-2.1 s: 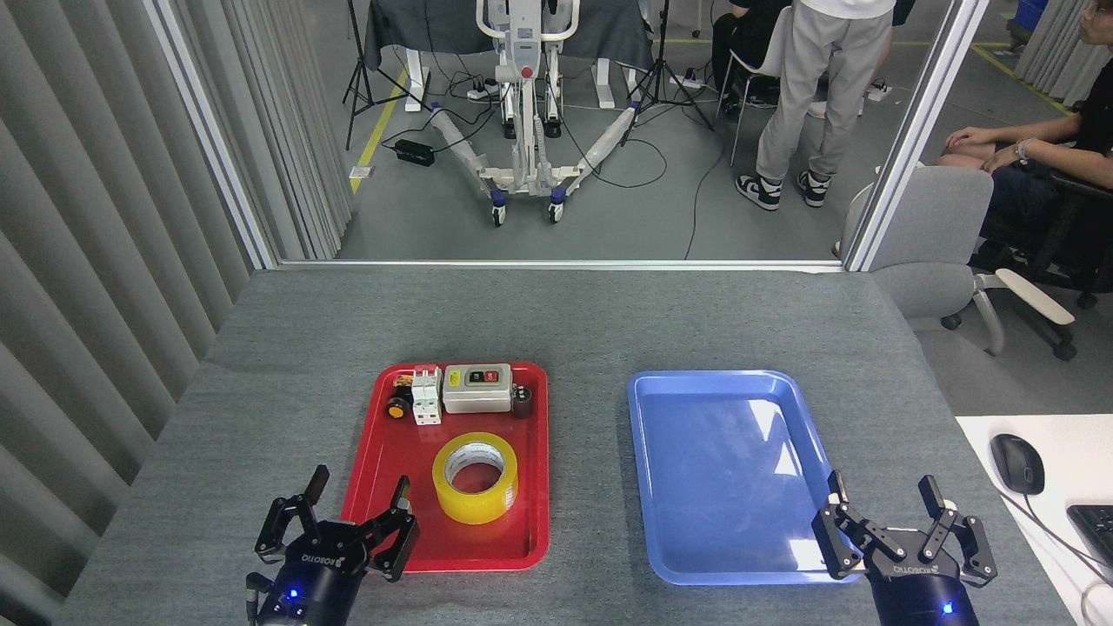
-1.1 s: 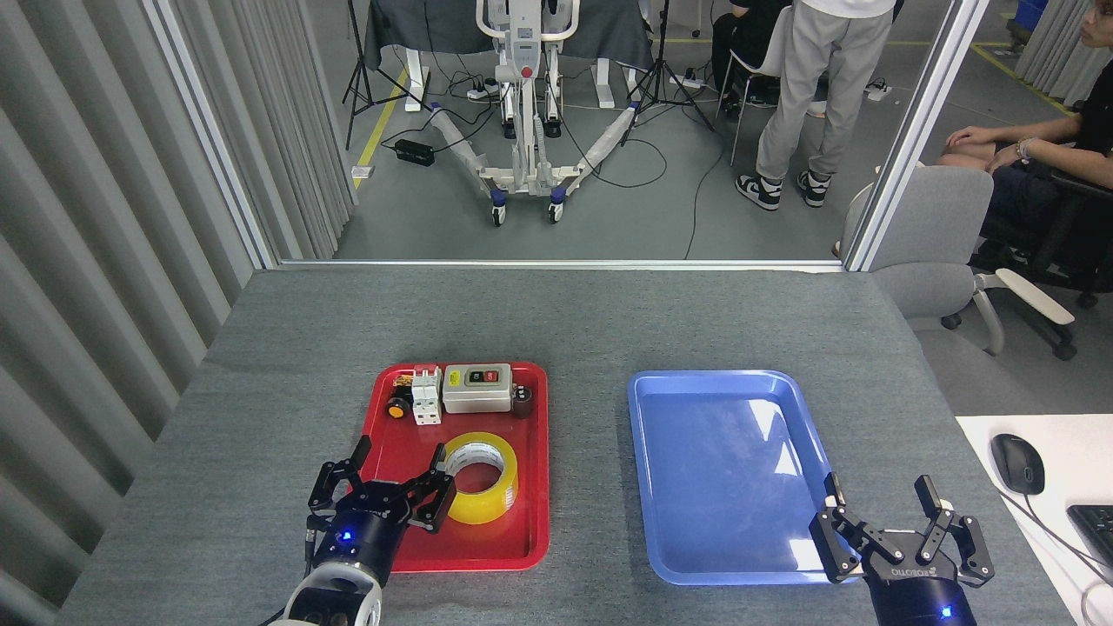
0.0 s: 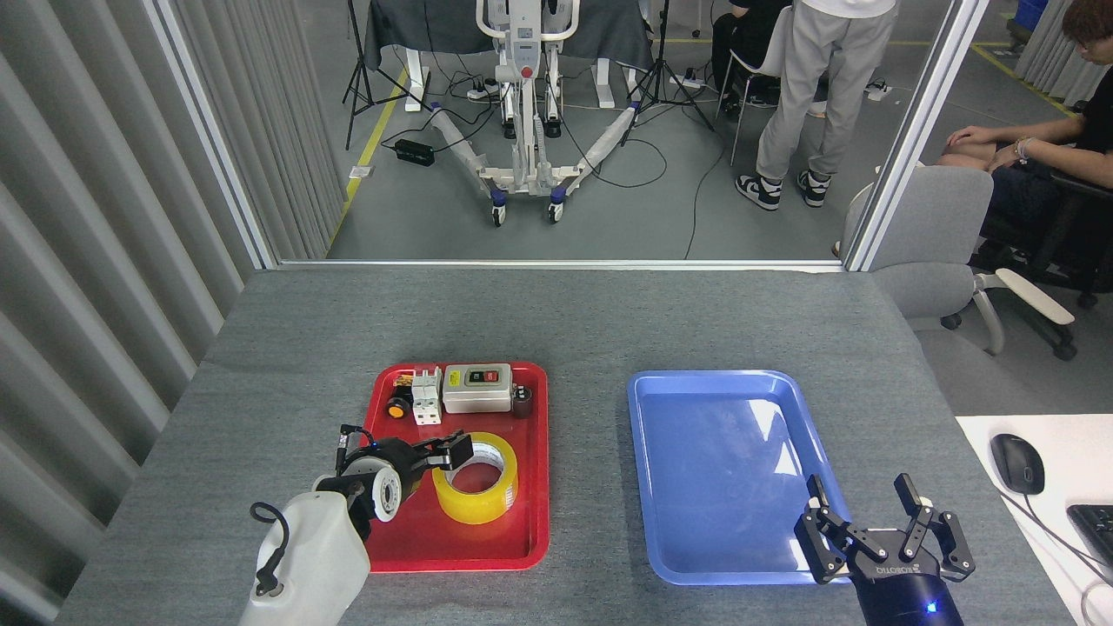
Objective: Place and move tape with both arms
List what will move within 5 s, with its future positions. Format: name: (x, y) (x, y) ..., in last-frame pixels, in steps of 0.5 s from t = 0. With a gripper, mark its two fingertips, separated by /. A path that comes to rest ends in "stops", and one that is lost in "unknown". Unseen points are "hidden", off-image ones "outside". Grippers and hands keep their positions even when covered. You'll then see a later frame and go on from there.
yellow tape roll: (475, 476) (475, 476) (475, 476) (475, 476) (473, 478) (467, 462) (456, 433) (448, 465) (488, 523) (534, 555) (543, 584)
robot's left gripper: (395, 448)/(455, 439) (388, 452)/(450, 453) (396, 456)/(457, 462) (406, 458)/(459, 466) (424, 468)/(452, 474) (443, 467)/(451, 468) (443, 431)/(447, 429) (458, 498)/(460, 495) (509, 524)/(511, 522) (562, 558)/(564, 557) (579, 595)/(580, 595)
robot's right gripper: (902, 479)/(818, 479) (898, 481)/(815, 481) (896, 480)/(813, 480) (897, 481)/(814, 482) (896, 484)/(813, 485) (895, 490)/(813, 490) (894, 489)/(812, 490) (885, 483)/(804, 485) (788, 450)/(721, 471) (695, 503)/(671, 580) (694, 516)/(690, 606)

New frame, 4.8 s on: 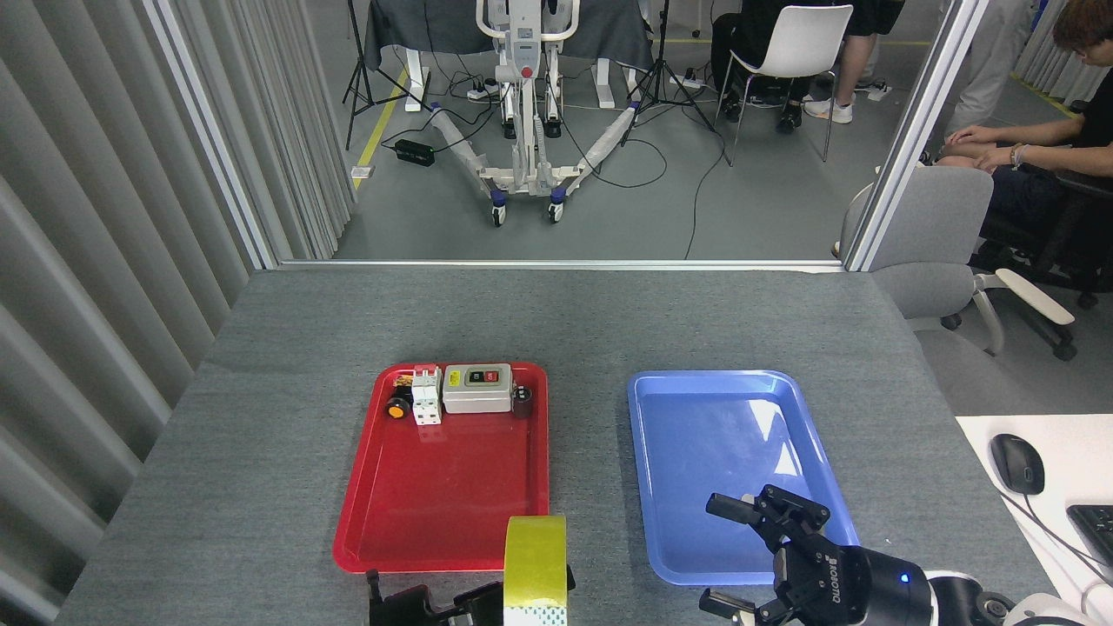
yellow tape roll: (536, 579) (557, 594) (560, 596) (553, 593) (547, 592) (543, 590) (541, 587) (542, 585) (543, 582) (549, 589) (596, 579)
robot's left gripper: (570, 580)/(571, 580) (598, 624)/outside (586, 593)/(587, 595) (581, 593)/(583, 595) (578, 591)/(580, 593) (572, 590)/(574, 592) (569, 585)/(571, 587) (559, 579)/(564, 585) (539, 562)/(546, 569) (528, 554)/(535, 561) (500, 542)/(506, 546)
robot's right gripper: (711, 503)/(706, 592) (660, 539)/outside (639, 546)/outside (629, 520)/(617, 604) (594, 504)/(577, 581) (558, 518)/(548, 566) (550, 538)/(546, 559) (551, 538)/(547, 558) (553, 534)/(548, 553) (555, 538)/(551, 557) (598, 533)/(595, 550)

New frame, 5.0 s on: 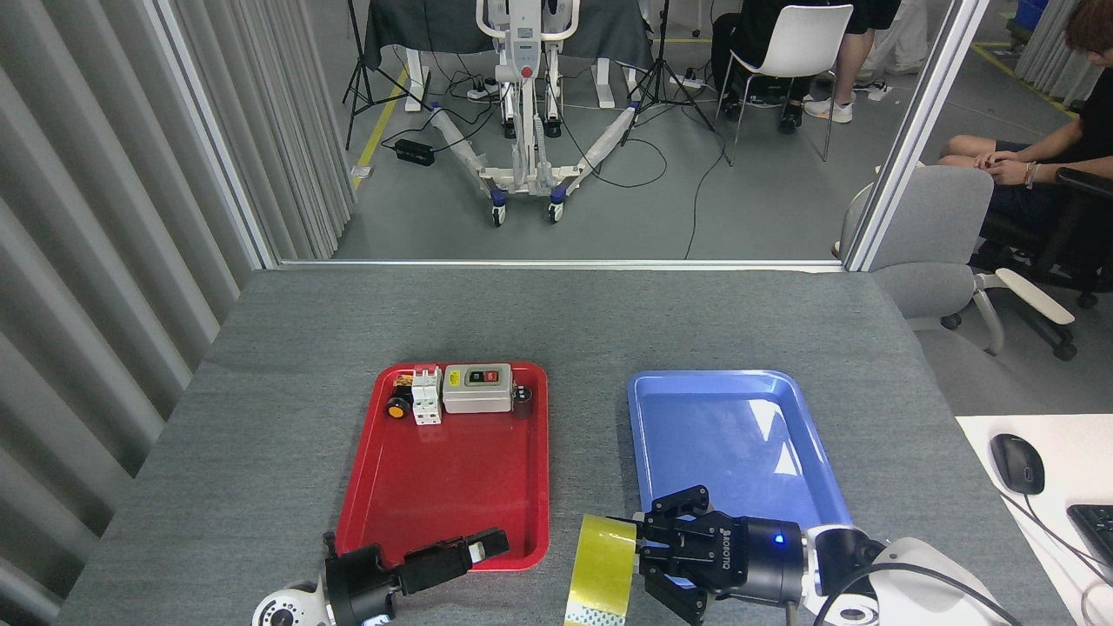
yellow tape roll: (600, 577) (711, 507) (756, 425) (762, 431) (762, 433) (748, 450) (750, 456) (752, 456) (751, 455) (746, 462) (744, 464)
robot's left gripper: (499, 540)/(505, 544) (343, 400)/(396, 392) (328, 448)/(401, 442) (338, 440)/(411, 444) (356, 438)/(428, 444) (356, 435)/(427, 441) (358, 423)/(430, 430) (363, 406)/(434, 413) (360, 407)/(432, 413) stops
robot's right gripper: (604, 530)/(601, 547) (724, 465)/(720, 476) (791, 423)/(781, 424) (798, 438)/(791, 437) (798, 437)/(792, 436) (784, 459)/(775, 458) (789, 462)/(774, 460) (794, 464)/(774, 462) (796, 464)/(768, 462) (797, 448)/(754, 445) (850, 377)/(786, 378)

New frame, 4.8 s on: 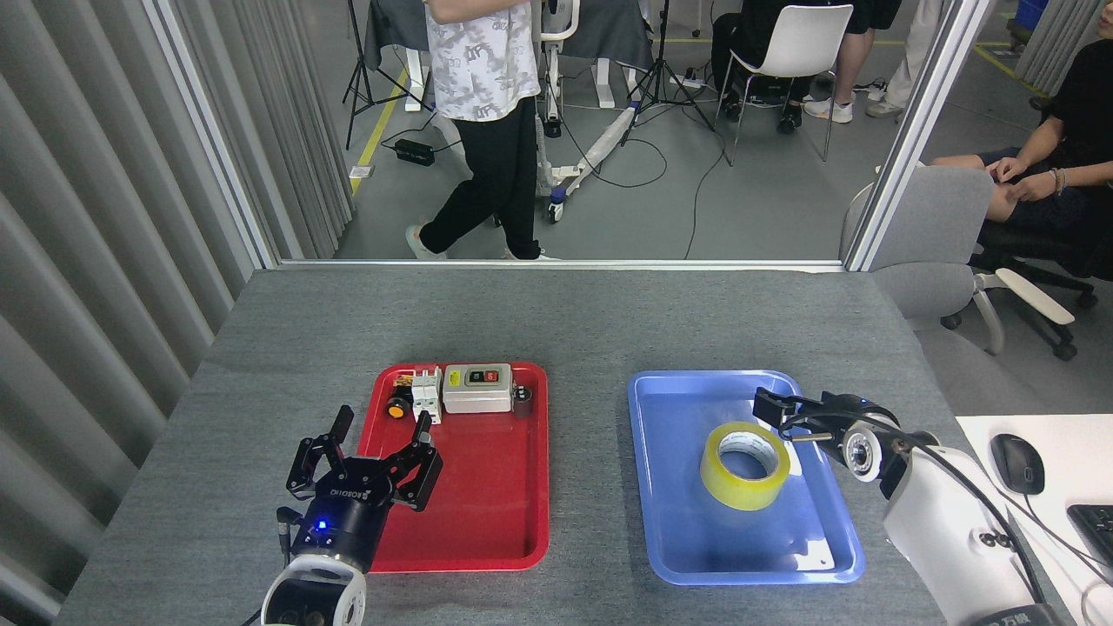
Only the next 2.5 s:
robot's right gripper: (820, 403)/(760, 400) (871, 374)/(799, 382) (890, 433)/(812, 435) (894, 443)/(813, 443) (894, 449)/(813, 449) (897, 459)/(815, 458)

